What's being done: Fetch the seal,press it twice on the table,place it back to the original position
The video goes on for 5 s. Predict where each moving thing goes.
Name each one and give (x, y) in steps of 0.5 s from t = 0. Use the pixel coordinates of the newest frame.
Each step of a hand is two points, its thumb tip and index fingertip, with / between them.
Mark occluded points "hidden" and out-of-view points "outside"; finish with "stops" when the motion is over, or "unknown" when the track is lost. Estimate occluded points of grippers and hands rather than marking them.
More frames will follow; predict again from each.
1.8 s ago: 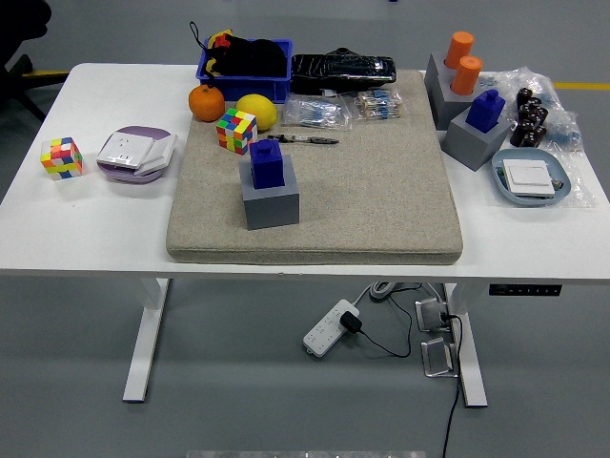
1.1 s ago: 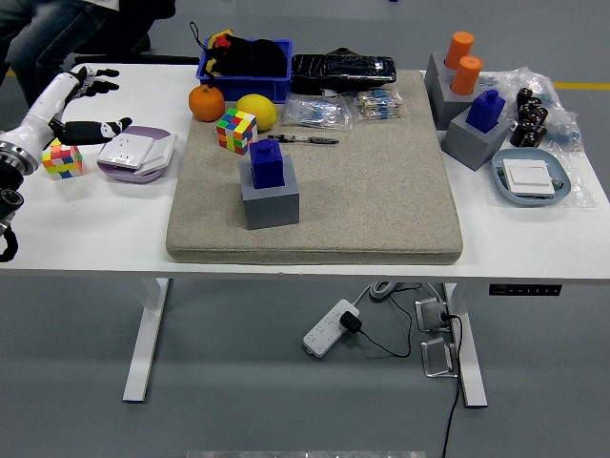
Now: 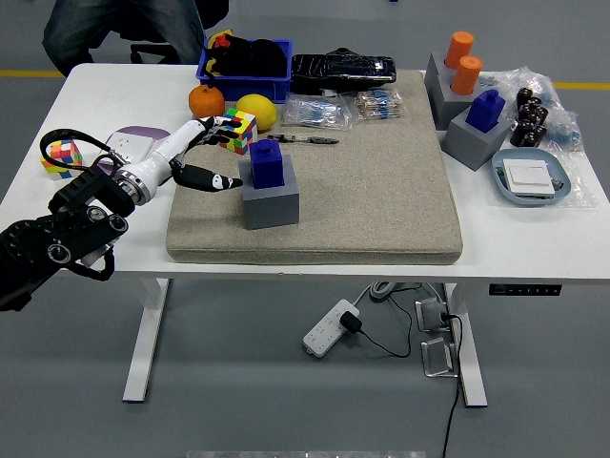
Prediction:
blue block seal: (267, 166) (267, 166) (267, 166) (267, 166) (269, 164) (273, 149) (218, 156) (178, 166) (198, 190) (206, 201) (207, 207)
white and black robot hand: (244, 182)/(241, 124) (257, 179)/(255, 122) (267, 178)/(265, 125) (276, 177)/(274, 127) (276, 176)/(277, 137) (281, 158)/(277, 119) (227, 164)/(219, 127) (188, 173)/(176, 139) (208, 193)/(196, 162) (217, 204)/(202, 173) (218, 212)/(203, 180)

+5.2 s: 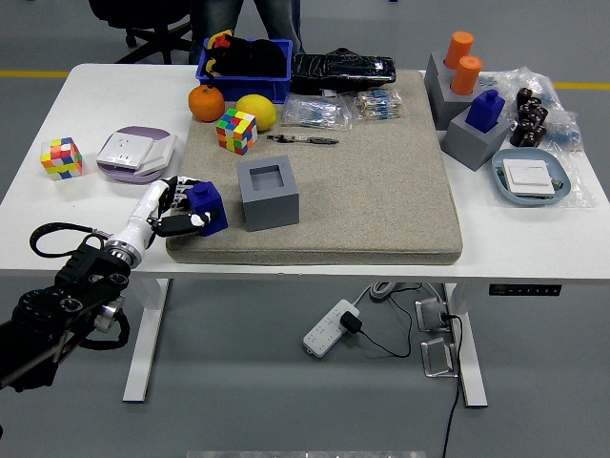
blue block seal: (207, 209) (207, 208) (206, 154) (258, 129) (276, 155) (271, 160) (271, 163) stops
white and black robot hand: (217, 215)/(202, 182) (217, 215)/(201, 182) (215, 163)/(203, 126) (267, 141)/(257, 98) (284, 167)/(278, 126) (279, 172)/(274, 132) (278, 175)/(274, 135) (277, 173)/(272, 133) stops

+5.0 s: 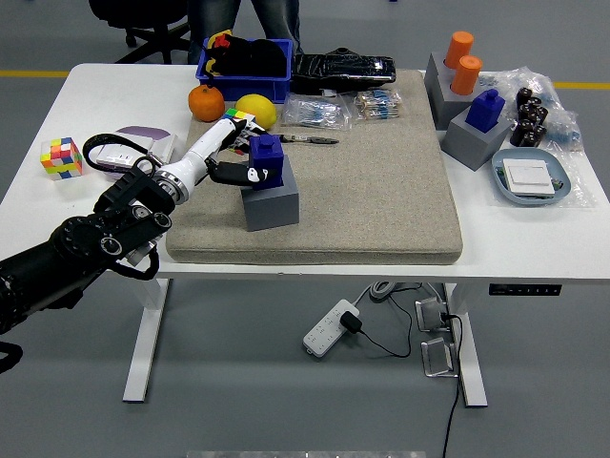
white and black robot hand: (274, 174)/(268, 134) (277, 171)/(270, 131) (273, 171)/(266, 131) (271, 172)/(264, 133) (274, 177)/(268, 137) (274, 182)/(267, 142) (274, 182)/(269, 123) (266, 152)/(248, 100) (188, 96)/(159, 55) (104, 89)/(71, 44) (82, 90)/(51, 49)

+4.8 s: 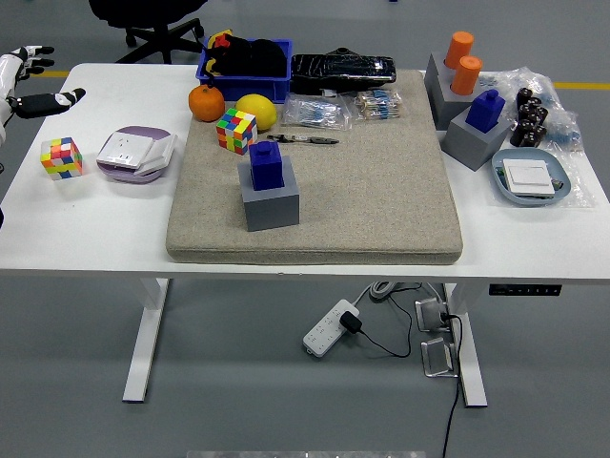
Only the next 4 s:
white and black robot hand: (85, 92)/(54, 50) (77, 88)/(46, 47) (75, 89)/(44, 51) (77, 89)/(48, 50) (74, 88)/(45, 50) (76, 86)/(47, 49) (79, 84)/(52, 47) (72, 77)/(45, 40) (71, 74)/(42, 37)

